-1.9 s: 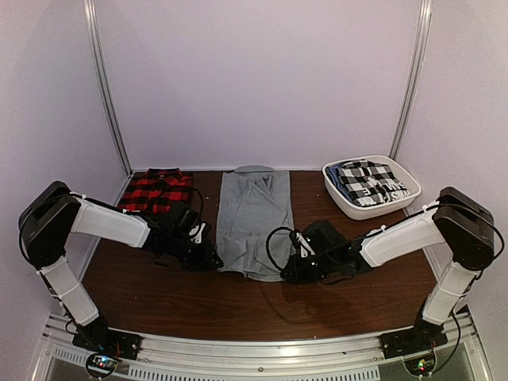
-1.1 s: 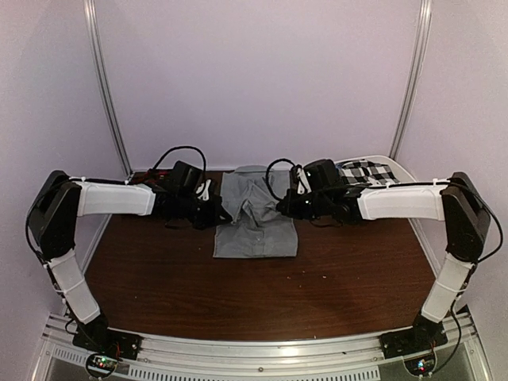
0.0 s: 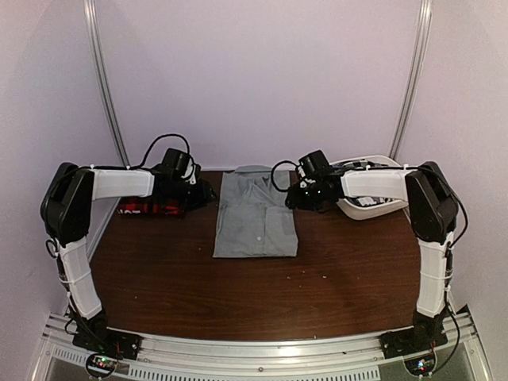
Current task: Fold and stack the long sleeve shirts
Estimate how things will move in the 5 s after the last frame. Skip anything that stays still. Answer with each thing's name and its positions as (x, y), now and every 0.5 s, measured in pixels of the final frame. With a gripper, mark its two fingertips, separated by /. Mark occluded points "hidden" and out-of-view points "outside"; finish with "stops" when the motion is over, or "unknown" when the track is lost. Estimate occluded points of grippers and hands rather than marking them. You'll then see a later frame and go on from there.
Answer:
robot's left gripper: (208, 205)/(219, 199) (228, 213)/(236, 211) (219, 217)/(227, 215) (212, 230)/(221, 227) (210, 247)/(218, 245) (203, 256)/(212, 255) (204, 256)/(213, 254) (204, 257)/(213, 255) (204, 257)/(213, 255) (204, 254)/(213, 253) (207, 252)/(216, 250)
robot's right gripper: (286, 203)/(299, 204) (280, 210)/(291, 210) (273, 216)/(285, 216) (274, 222)/(287, 221) (279, 227)/(292, 226) (283, 243)/(294, 242) (260, 249)/(271, 247) (262, 259)/(272, 257) (283, 269)/(294, 267) (291, 264)/(302, 264) (293, 268)/(303, 268)

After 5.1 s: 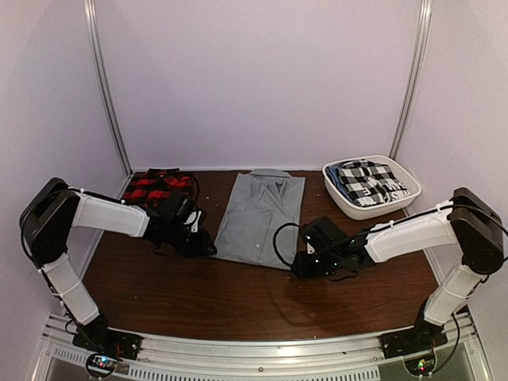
grey button-up shirt: (260, 220) (262, 220) (261, 220) (258, 224) (256, 224) (255, 220) (254, 217) (256, 234) (253, 255) (249, 274) (252, 264)
robot's left gripper: (208, 253)/(216, 252) (212, 255)/(218, 254) (216, 255)/(216, 255) (214, 264)/(214, 264) (207, 289)/(207, 289) (202, 282)/(202, 282) (221, 191)/(221, 191) (223, 219)/(223, 219) (206, 260)/(206, 260) (206, 245)/(206, 245) (205, 240)/(205, 240)
robot's right gripper: (292, 269)/(302, 269) (288, 271)/(297, 271) (287, 269)/(291, 269) (293, 273)/(293, 273) (296, 296)/(296, 296) (292, 285)/(292, 285) (284, 190)/(284, 190) (283, 214)/(283, 214) (280, 246)/(280, 246) (288, 235)/(288, 235) (288, 222)/(288, 222)

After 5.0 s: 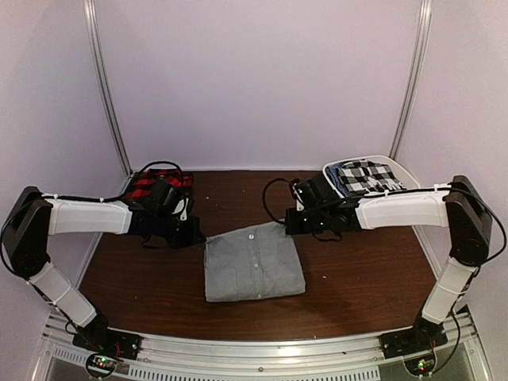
grey button-up shirt: (252, 264) (249, 258) (238, 251) (237, 251) (237, 251) (238, 252) (238, 252) (238, 253) (239, 255) (242, 257) (242, 257)
robot's left gripper: (205, 240)/(205, 240) (202, 237)/(202, 237) (195, 232)/(195, 232) (182, 218)/(196, 214) (212, 250)/(218, 250) (205, 274)/(210, 274) (204, 266)/(210, 266) (203, 284)/(209, 284) (203, 284)/(209, 284) (192, 268)/(198, 267) (188, 262)/(196, 261)
robot's right gripper: (288, 222)/(288, 222) (281, 219)/(281, 219) (278, 213)/(283, 213) (269, 209)/(278, 208) (239, 219)/(247, 218) (236, 225)/(244, 223) (242, 217)/(252, 215) (253, 255)/(263, 252) (265, 270)/(275, 267) (273, 270)/(283, 267) (273, 282)/(283, 279)

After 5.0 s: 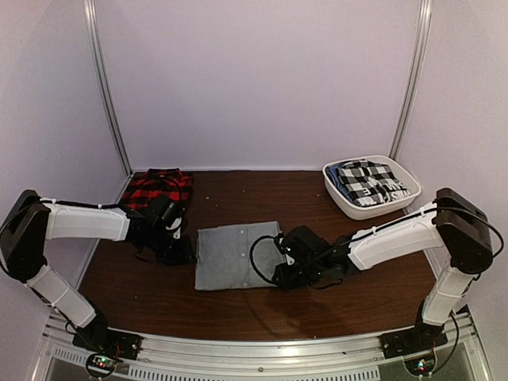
grey button-up shirt: (242, 257) (242, 257) (242, 257) (242, 257) (244, 257) (244, 257) (244, 257) (241, 256) (222, 251) (203, 233) (211, 231)
robot's left gripper: (188, 262)/(196, 261) (190, 265)/(201, 264) (196, 262)/(207, 260) (199, 262)/(209, 259) (204, 262)/(213, 259) (194, 266)/(204, 263) (206, 263)/(207, 263) (204, 256)/(204, 256) (188, 240)/(188, 240) (202, 204)/(202, 204) (218, 209)/(219, 209)
robot's right gripper: (273, 281)/(283, 279) (276, 271)/(286, 269) (284, 236)/(304, 234) (304, 218)/(335, 221) (306, 224)/(332, 225) (298, 238)/(322, 238) (295, 244)/(319, 243) (278, 250)/(297, 249) (245, 247)/(254, 246) (207, 249)/(213, 250) (206, 248)/(212, 251)

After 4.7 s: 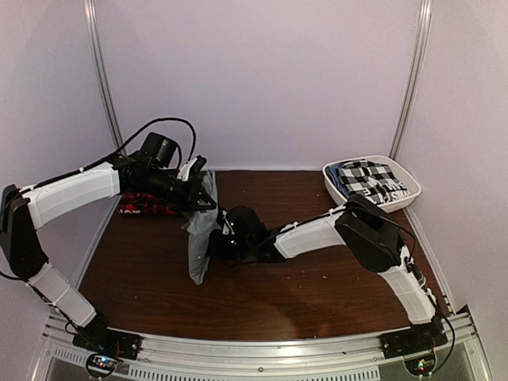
grey button-up shirt: (204, 228) (218, 234) (234, 244) (250, 264) (250, 264) (250, 264) (250, 264) (264, 268) (271, 270) stops
robot's left gripper: (215, 207)/(215, 207) (221, 212)/(222, 211) (261, 238)/(264, 238) (271, 242)/(286, 241) (204, 244)/(218, 242) (204, 253)/(217, 252) (222, 255)/(223, 255) (237, 258)/(242, 258) (227, 261)/(235, 262) (223, 266)/(225, 266) (223, 266)/(225, 266)
robot's right gripper: (198, 246)/(204, 248) (215, 246)/(223, 249) (277, 222)/(291, 227) (307, 236)/(327, 241) (288, 258)/(308, 259) (279, 263)/(295, 263) (283, 261)/(284, 261) (294, 248)/(294, 248) (311, 258)/(321, 257) (293, 243)/(300, 243) (304, 255)/(310, 255)

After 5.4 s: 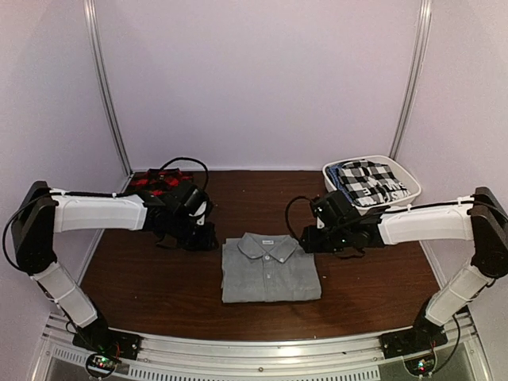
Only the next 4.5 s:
red and black plaid shirt: (156, 192) (156, 192) (156, 192) (157, 192) (157, 193) (168, 210) (180, 232) (183, 239) stops
robot's left gripper: (211, 247)/(217, 246) (161, 217)/(173, 208) (155, 219)/(166, 208) (162, 217)/(169, 208) (168, 213)/(168, 213) (172, 229)/(172, 229) (185, 261)/(185, 261) (189, 269)/(189, 269) (195, 270)/(197, 268) (198, 272)/(209, 268)
robot's right gripper: (299, 243)/(311, 243) (275, 243)/(297, 242) (287, 230)/(312, 230) (301, 231)/(326, 232) (305, 235)/(330, 235) (304, 236)/(328, 237) (298, 245)/(322, 245) (294, 249)/(318, 248) stops

